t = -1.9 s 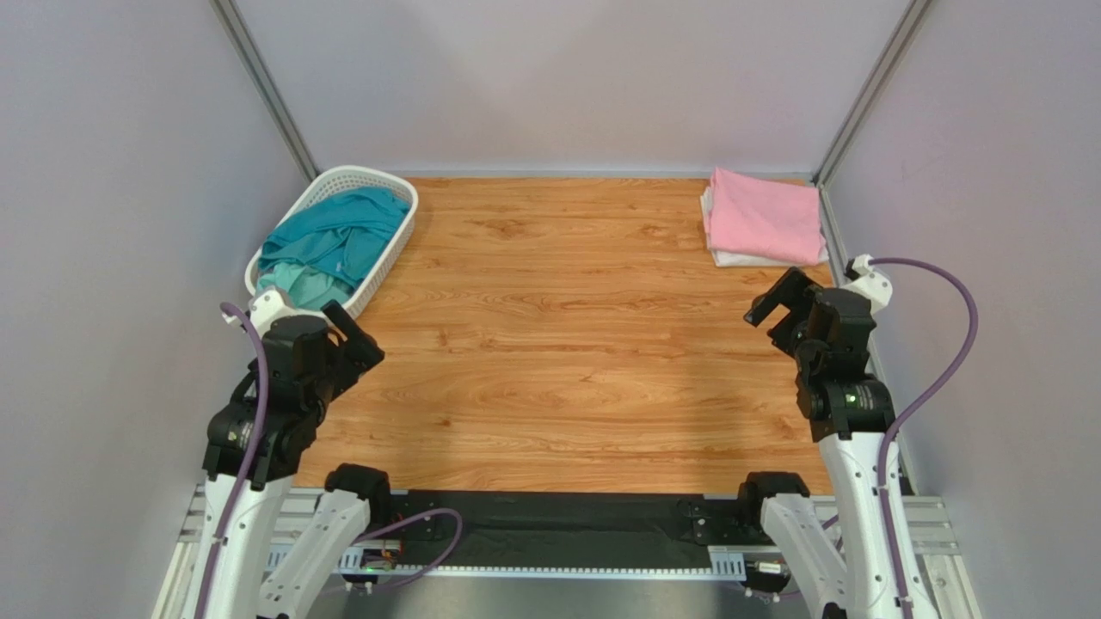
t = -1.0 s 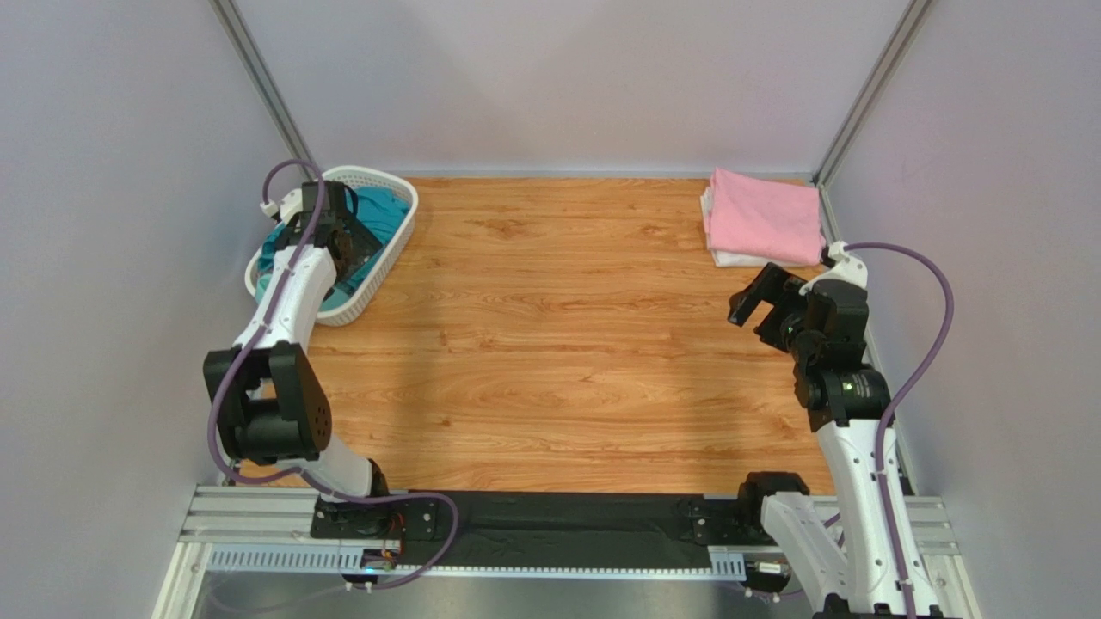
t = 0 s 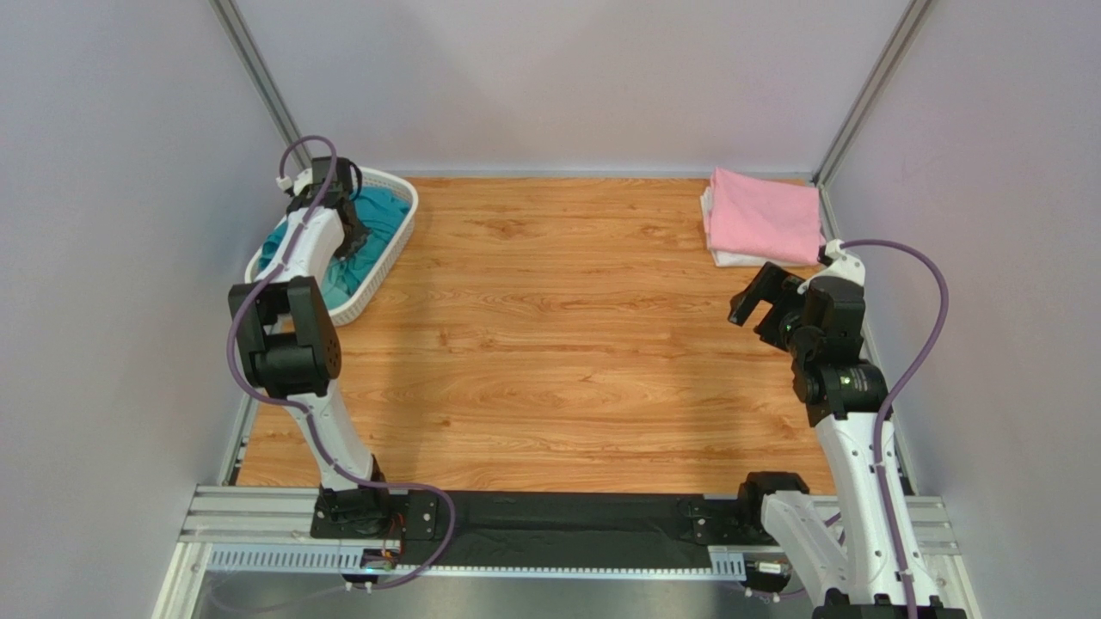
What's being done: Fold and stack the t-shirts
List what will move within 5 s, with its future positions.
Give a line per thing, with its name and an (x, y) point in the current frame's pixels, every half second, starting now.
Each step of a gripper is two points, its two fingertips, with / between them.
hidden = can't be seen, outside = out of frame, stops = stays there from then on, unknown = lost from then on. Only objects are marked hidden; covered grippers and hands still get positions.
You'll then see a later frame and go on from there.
teal t-shirt: (341, 237) (353, 245) (366, 256) (371, 270) (370, 277) (368, 277) (368, 268) (411, 232) (590, 255) (624, 347) (606, 363)
mint green t-shirt: (301, 284) (306, 288) (310, 296) (309, 299) (306, 299) (306, 299) (306, 299) (313, 296) (324, 288) stops
robot's left gripper: (351, 251)/(351, 251) (355, 225)/(355, 225) (351, 246)/(351, 246) (350, 282)/(370, 262) (363, 250)/(403, 221) (392, 251)/(400, 246) (382, 219)/(382, 219) (437, 95)/(437, 95) (612, 123)/(612, 123) (522, 267)/(522, 267) (471, 323)/(471, 323)
robot's right gripper: (736, 299)/(784, 321) (734, 299)/(782, 320) (729, 299)/(776, 318) (727, 300)/(774, 319) (726, 301)/(774, 320) (726, 301)/(774, 321) (726, 301)/(773, 321) (725, 298)/(773, 316) (748, 287)/(798, 307) (720, 312)/(767, 328) (601, 434)/(646, 419)

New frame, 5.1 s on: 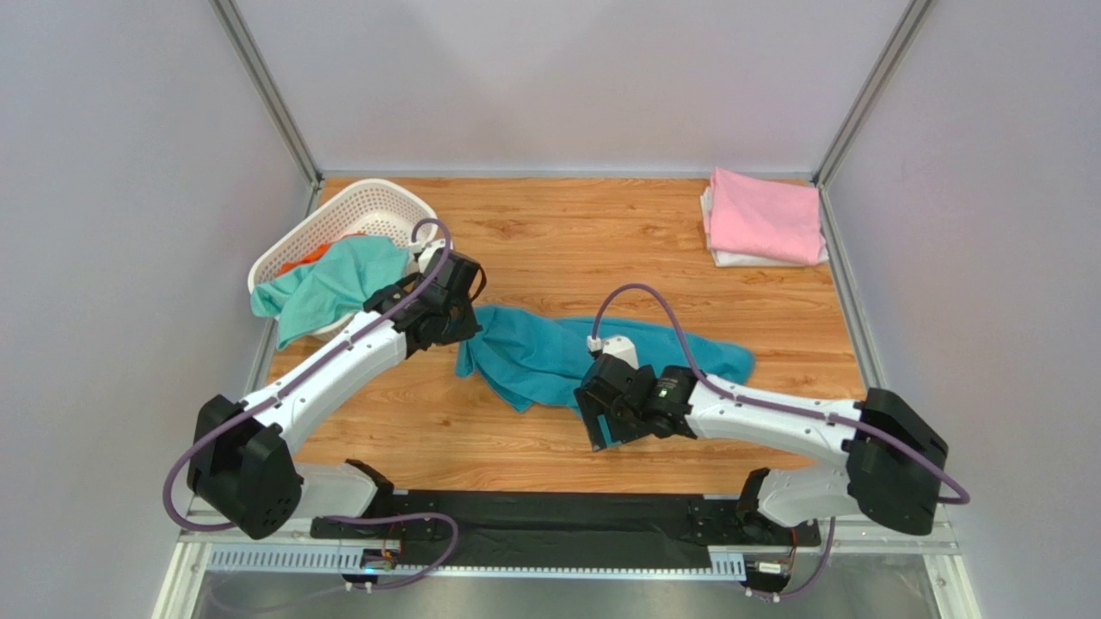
teal t-shirt: (600, 363) (594, 362) (587, 336) (605, 276) (610, 293) (605, 352) (616, 370) (616, 370) (609, 374) (573, 389) (573, 389)
robot's left gripper: (468, 328)/(468, 328) (462, 332)/(462, 332) (456, 296)/(456, 296) (443, 223)/(443, 223) (404, 233)/(404, 233) (436, 282)/(478, 261) (439, 326)/(484, 307) (489, 350)/(532, 339) (464, 372)/(506, 358) (424, 396)/(470, 379) (426, 329)/(469, 312)
robot's right gripper: (596, 437)/(639, 422) (607, 433)/(611, 431) (677, 314)/(677, 314) (766, 210)/(766, 210) (833, 214)/(833, 214) (717, 214)/(722, 214) (683, 267)/(732, 278) (668, 332)/(713, 344) (658, 336)/(702, 348) (639, 337)/(683, 345) (637, 289)/(674, 295)

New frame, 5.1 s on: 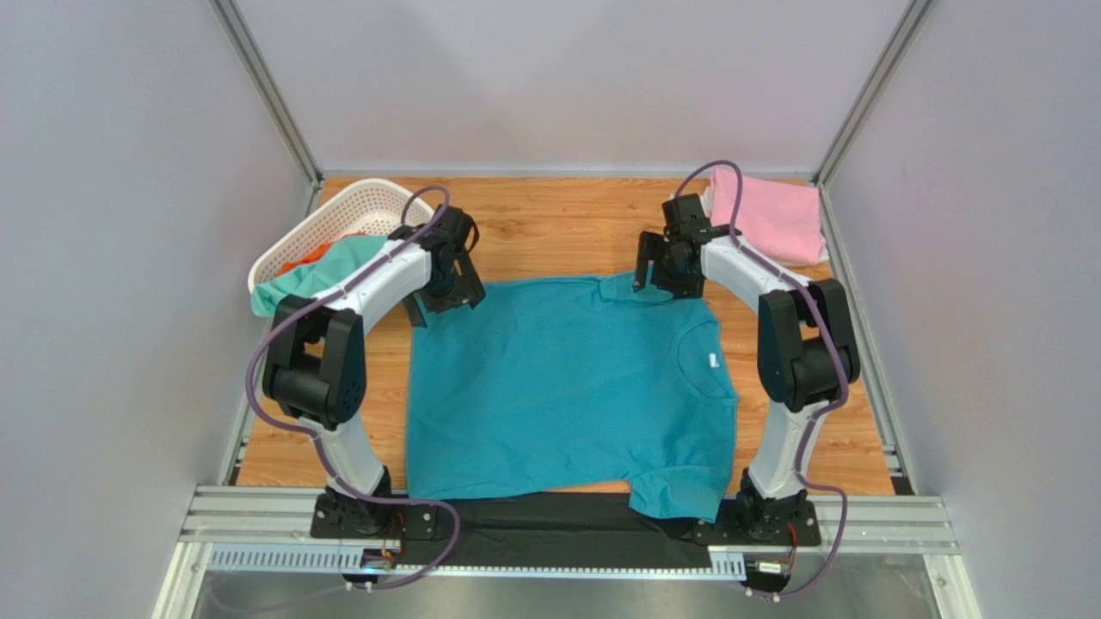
teal t-shirt: (573, 389) (573, 389) (569, 389) (569, 388) (568, 387) (568, 389) (569, 400) (569, 412) (569, 414) (570, 413) (577, 384)
robot's left gripper: (427, 324)/(469, 307) (405, 313)/(444, 295) (405, 291)/(438, 276) (409, 294)/(427, 285) (416, 291)/(416, 291) (415, 294)/(415, 294) (408, 324)/(408, 324) (405, 366)/(409, 364) (379, 391)/(421, 364) (422, 376)/(462, 353) (436, 346)/(475, 327)
robot's right gripper: (639, 289)/(675, 295) (647, 291)/(677, 298) (658, 289)/(662, 290) (665, 284)/(665, 284) (665, 278)/(665, 278) (674, 274)/(674, 274) (697, 311)/(697, 311) (697, 378)/(697, 379) (670, 378)/(717, 394) (637, 336)/(680, 349) (643, 306)/(684, 320)

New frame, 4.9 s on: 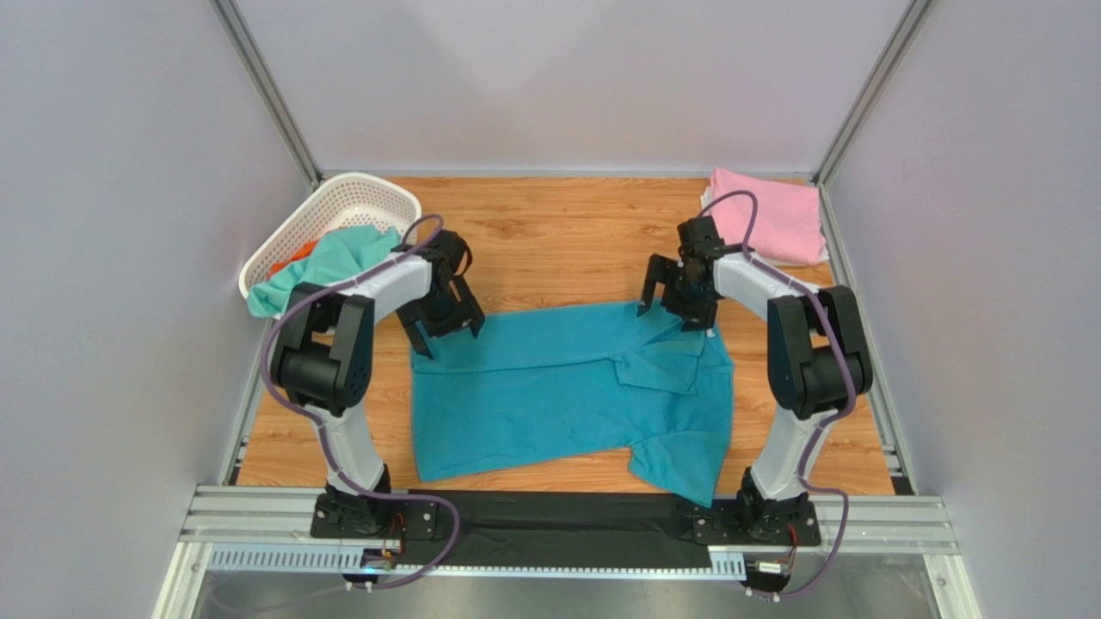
teal t-shirt: (576, 390) (581, 340) (581, 340) (581, 340) (581, 340) (581, 339) (581, 339) (581, 340) (576, 341) stops
robot's left gripper: (433, 355)/(473, 336) (443, 299)/(480, 282) (420, 333)/(464, 312) (413, 432)/(445, 413) (431, 417)/(439, 412) (426, 408)/(430, 406) (430, 409)/(430, 409) (426, 414)/(426, 414) (429, 400)/(429, 400) (424, 384)/(432, 379) (415, 408)/(429, 398)
robot's right gripper: (641, 315)/(683, 328) (648, 280)/(688, 292) (666, 313)/(713, 325) (670, 397)/(719, 410) (659, 417)/(709, 429) (662, 423)/(713, 434) (657, 442)/(698, 445) (679, 449)/(679, 449) (675, 410)/(675, 410) (669, 376)/(669, 376) (668, 383)/(668, 383)

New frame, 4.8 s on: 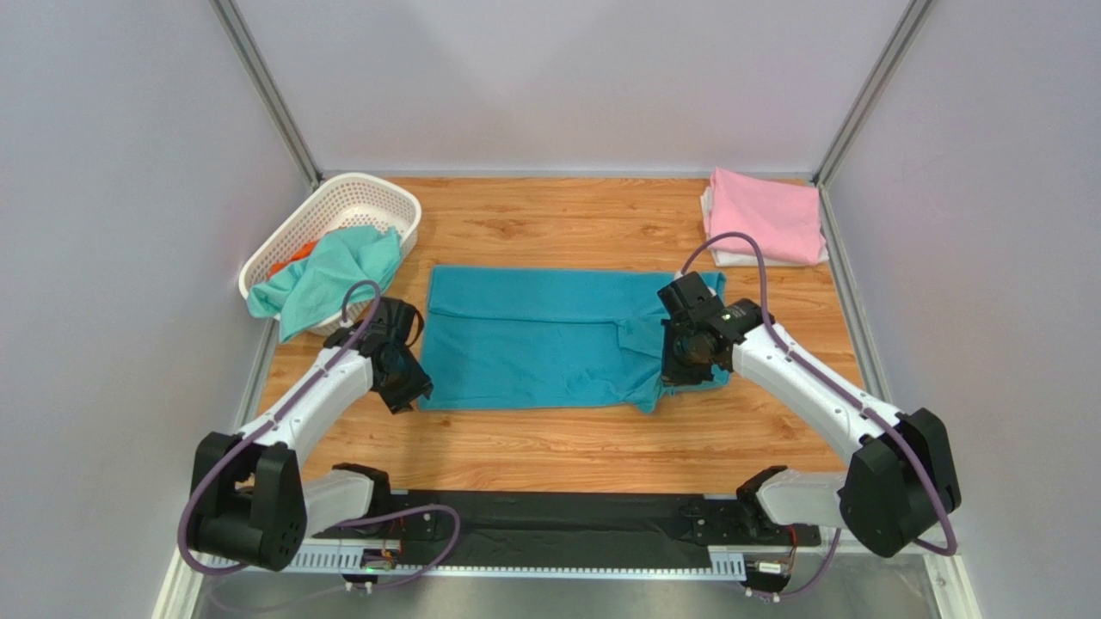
teal t-shirt: (569, 337) (569, 337) (573, 328) (576, 318) (576, 313) (576, 311) (578, 311) (568, 302) stops
robot's left gripper: (411, 406)/(426, 396) (425, 405)/(429, 402) (428, 389)/(428, 389) (433, 341)/(433, 341) (431, 321)/(431, 321) (415, 320)/(446, 297) (442, 317)/(481, 294) (447, 324)/(486, 302) (442, 323)/(482, 301) (437, 315)/(479, 295) (454, 311)/(493, 295)
robot's right gripper: (668, 382)/(668, 382) (669, 387)/(669, 387) (676, 374)/(676, 374) (677, 320)/(677, 320) (677, 303)/(677, 303) (651, 279)/(694, 290) (626, 304)/(668, 314) (601, 272)/(640, 282) (584, 255)/(622, 264) (597, 276)/(638, 284) (631, 271)/(673, 283)

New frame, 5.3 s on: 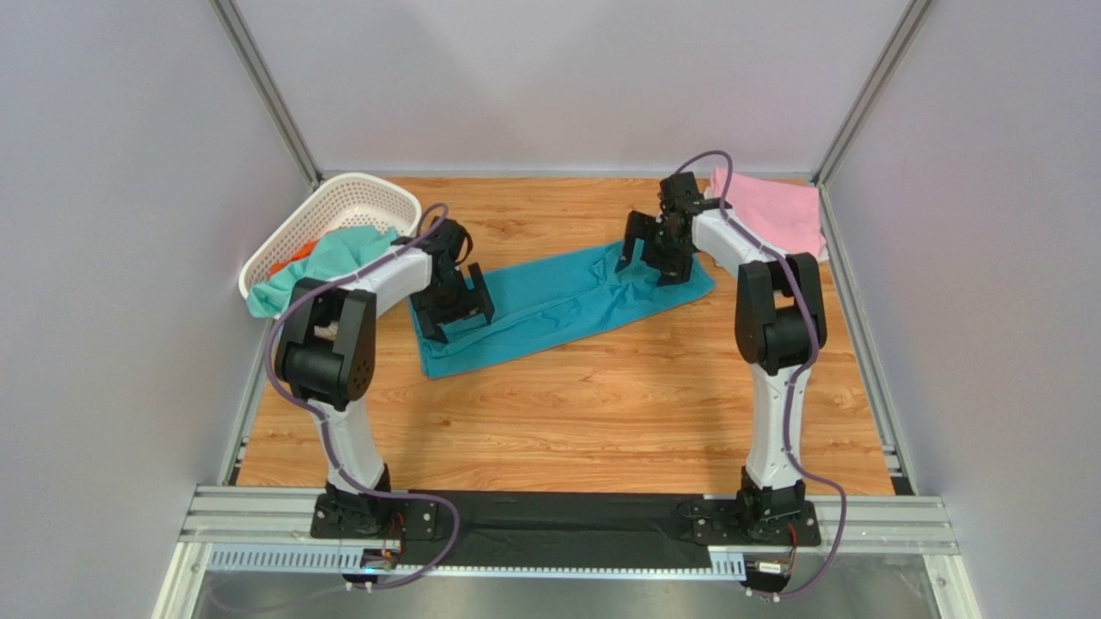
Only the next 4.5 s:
teal t-shirt: (561, 303) (547, 333) stops
robot's left gripper: (449, 340)/(490, 324) (510, 420)/(550, 403) (561, 436)/(602, 422) (518, 402)/(565, 396) (426, 443)/(473, 430) (422, 463)/(468, 445) (413, 458)/(458, 436) (410, 454)/(455, 430) (417, 460)/(462, 437) (443, 469)/(477, 454)
robot's right gripper: (619, 271)/(658, 284) (576, 242)/(612, 250) (549, 237)/(581, 241) (556, 226)/(594, 224) (559, 371)/(603, 363) (522, 450)/(565, 435) (511, 464)/(553, 450) (475, 454)/(516, 438) (500, 451)/(541, 431) (557, 484)/(593, 461)

